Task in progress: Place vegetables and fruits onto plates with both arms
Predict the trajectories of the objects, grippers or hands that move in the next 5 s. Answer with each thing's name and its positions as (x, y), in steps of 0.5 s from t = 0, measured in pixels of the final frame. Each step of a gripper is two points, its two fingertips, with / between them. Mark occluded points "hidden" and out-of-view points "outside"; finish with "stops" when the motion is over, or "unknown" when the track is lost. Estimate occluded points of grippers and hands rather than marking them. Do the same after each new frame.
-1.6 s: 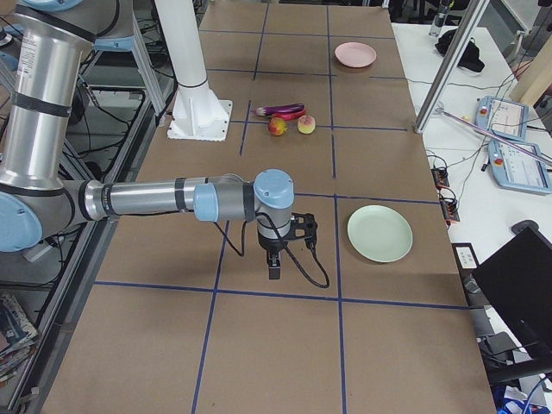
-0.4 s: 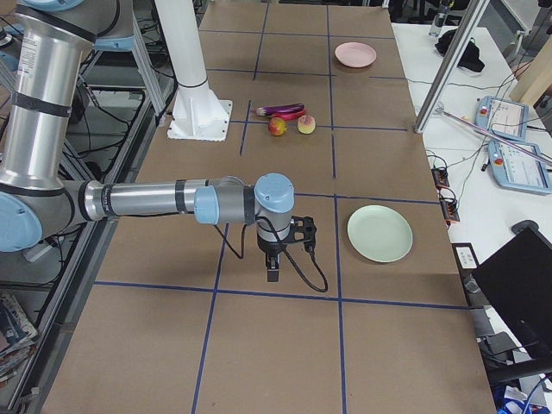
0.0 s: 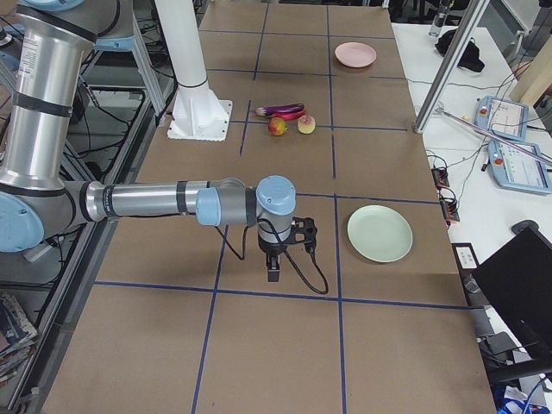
robot's right gripper: (272, 249)/(273, 277) (272, 245)/(273, 274) (271, 245)/(272, 273) (270, 245)/(271, 273) (273, 241)/(275, 269) (289, 210)/(290, 236) (295, 168)/(295, 190) (289, 129)/(287, 148) (286, 107)/(283, 121) (286, 109)/(283, 122) (282, 120)/(279, 132)

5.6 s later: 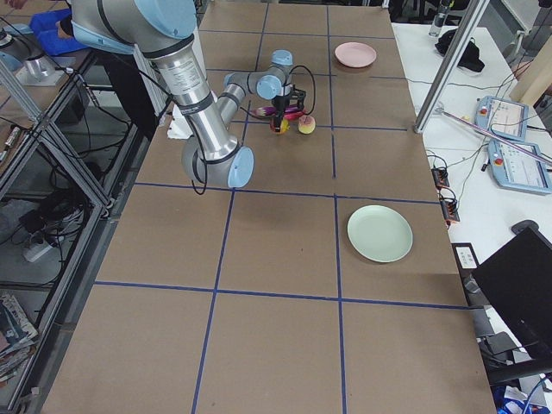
red-yellow pomegranate: (279, 126) (309, 155) (340, 185) (362, 215) (367, 232) (368, 237) stops
robot's right gripper: (281, 122)/(278, 132) (296, 136)/(295, 148) (336, 172)/(337, 185) (366, 211)/(368, 227) (366, 226)/(369, 243) (367, 196)/(370, 216) (333, 137)/(329, 155) (315, 116)/(309, 132) (309, 112)/(304, 127) (309, 114)/(304, 127) (310, 118)/(305, 132)

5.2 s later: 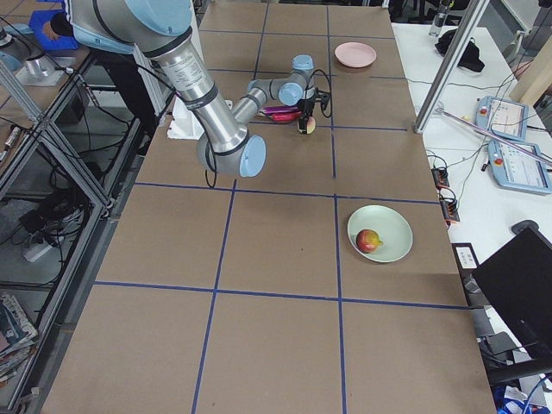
yellow-pink peach: (306, 124) (327, 146) (349, 167) (363, 187) (369, 202) (374, 218) (376, 226) stops
purple eggplant: (280, 110) (280, 110) (280, 110) (280, 110) (280, 110) (280, 110) (280, 110) (280, 110) (280, 110) (303, 92) (327, 73)
robot's left gripper: outside/(294, 5) outside/(294, 4) outside/(294, 4) (299, 2)/(296, 6) (307, 17)/(305, 21) (304, 45)/(304, 51) (280, 79)/(278, 89) (273, 101)/(269, 111) (270, 106)/(266, 115) (270, 108)/(268, 112) (305, 83)/(305, 86)
robot's right gripper: (310, 120)/(305, 133) (311, 122)/(307, 132) (338, 146)/(336, 158) (371, 193)/(372, 205) (377, 217)/(379, 231) (382, 205)/(385, 224) (377, 188)/(380, 209) (368, 179)/(370, 200) (367, 178)/(367, 200) (366, 180)/(366, 201) (358, 182)/(359, 204)

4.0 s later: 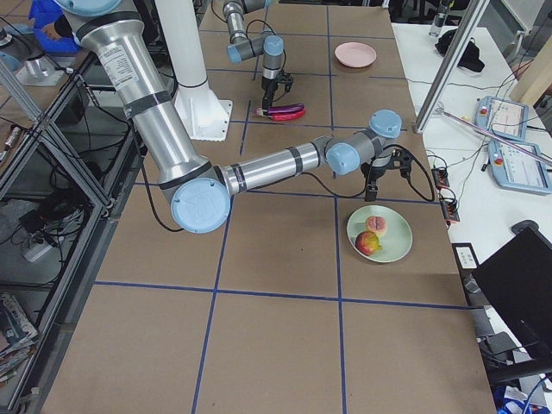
purple eggplant: (280, 110) (305, 90) (329, 71) (348, 58) (357, 55) (363, 53) stops
red chili pepper: (289, 116) (289, 116) (289, 117) (289, 117) (289, 117) (289, 117) (289, 117) (289, 117) (289, 117) (296, 111) (316, 93)
robot's left gripper: (269, 106)/(265, 115) (271, 108)/(269, 111) (309, 81)/(309, 83) (344, 60)/(346, 63) (354, 48)/(356, 52) (350, 45)/(354, 54) (325, 72)/(329, 79) (303, 96)/(302, 104) (289, 108)/(283, 118) (283, 113)/(278, 121) (291, 110)/(289, 113)
robot's right gripper: (367, 178)/(367, 200) (366, 180)/(366, 201) (356, 182)/(357, 205) (337, 183)/(337, 206) (333, 180)/(334, 203) stops

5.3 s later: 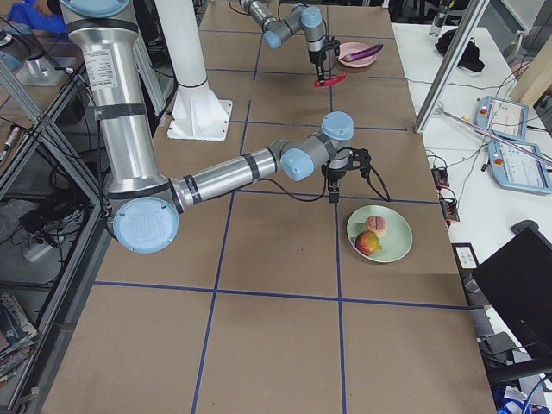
red chili pepper: (329, 81) (341, 69) (353, 57) (356, 53) stops
robot's left gripper: (322, 83)/(322, 86) (351, 45)/(352, 47) (354, 41)/(355, 44) (352, 36)/(355, 46) (348, 20)/(348, 29) outside/(341, 1) outside outside outside stops
robot's right gripper: (331, 179)/(333, 201) (331, 177)/(332, 199) (330, 175)/(332, 198) (331, 174)/(332, 196) (326, 187)/(326, 210) (321, 214)/(322, 240) (310, 236)/(310, 264) (292, 236)/(291, 265) (263, 253)/(262, 283) (258, 250)/(256, 280) (256, 249)/(254, 278)

